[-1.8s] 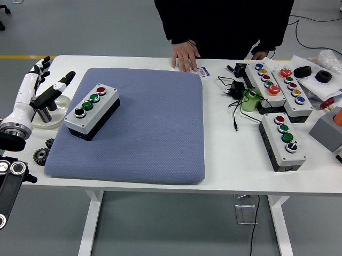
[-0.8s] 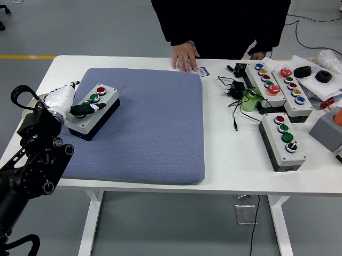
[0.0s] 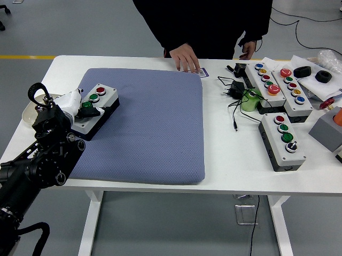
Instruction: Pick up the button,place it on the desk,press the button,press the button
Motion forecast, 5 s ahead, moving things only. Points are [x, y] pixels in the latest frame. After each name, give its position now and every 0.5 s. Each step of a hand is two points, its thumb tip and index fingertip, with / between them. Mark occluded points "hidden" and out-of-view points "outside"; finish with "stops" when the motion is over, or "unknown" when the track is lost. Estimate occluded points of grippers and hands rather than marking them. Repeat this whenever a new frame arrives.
grey four-button control box: [92, 111] [89, 111] [91, 111] [105, 113] [123, 114] [135, 121] [137, 131] [134, 134] stops
purple and white card: [197, 74] [194, 73] [188, 70] [181, 65] [176, 63] [175, 63] [181, 64] [183, 65] stops
white and black robot hand: [110, 110]/[82, 90] [108, 110]/[80, 91] [109, 110]/[83, 92] [118, 116]/[100, 94] [134, 123]/[126, 94] [145, 133]/[145, 103] [145, 143]/[148, 113] [141, 146]/[148, 113] [139, 135]/[150, 93] [142, 119]/[153, 80] [151, 109]/[153, 78]
human hand on the left: [198, 61]/[199, 71] [202, 67]/[200, 74] [200, 65]/[198, 70] [191, 56]/[190, 63] [182, 54]/[179, 61] [181, 55]/[178, 65] [188, 57]/[185, 69] [191, 57]/[187, 71] [190, 59]/[187, 72] [187, 58]/[186, 71] [186, 52]/[179, 63]
human hand on the right: [242, 52]/[240, 58] [226, 37]/[225, 43] [220, 21]/[219, 27] [225, 11]/[225, 19] [231, 19]/[230, 27] [233, 35]/[230, 43] [231, 42]/[229, 50] [243, 44]/[240, 52] [248, 39]/[246, 46] [245, 37]/[243, 44] [251, 50]/[252, 55]

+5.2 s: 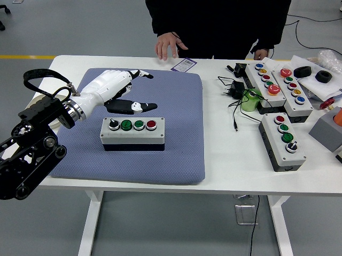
white and black robot hand: [157, 106]/[152, 77] [156, 129]/[152, 103] [147, 142]/[143, 119] [145, 142]/[138, 122] [145, 144]/[138, 124] [150, 143]/[143, 123] [158, 143]/[152, 123] [159, 147]/[153, 126] [156, 108]/[149, 92] [123, 67]/[121, 58] [58, 42]/[75, 49]
human hand on the left: [188, 49]/[175, 58] [192, 45]/[178, 51] [189, 48]/[175, 55] [185, 49]/[172, 57] [182, 47]/[169, 54] [182, 46]/[169, 53] [183, 47]/[170, 54] [182, 48]/[171, 55] [187, 46]/[183, 47] [194, 23]/[188, 26] outside
human hand on the right: [255, 57]/[258, 62] outside outside [253, 58]/[257, 62] [251, 58]/[255, 62] [250, 58]/[254, 62] [252, 58]/[255, 62] [253, 58]/[256, 62] [264, 57]/[268, 61] [252, 56]/[255, 60] [215, 36]/[219, 39]

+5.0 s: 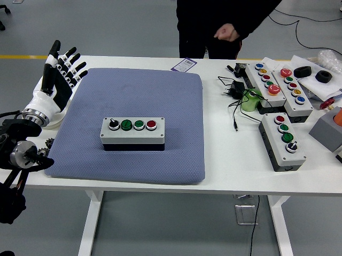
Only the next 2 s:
grey four-button control box: [133, 134] [133, 134] [133, 134] [127, 122] [104, 102]
white and black robot hand: [58, 42]/[75, 49] [32, 57]/[50, 63] [32, 60]/[50, 67] [39, 62]/[54, 69] [48, 60]/[60, 66]
human hand on the left: outside outside [122, 21]/[118, 24] [142, 20]/[138, 23] [121, 23]/[118, 25]
human hand on the right: [215, 36]/[219, 39] outside [162, 58]/[170, 72] [150, 99]/[151, 119] [120, 77]/[127, 94]

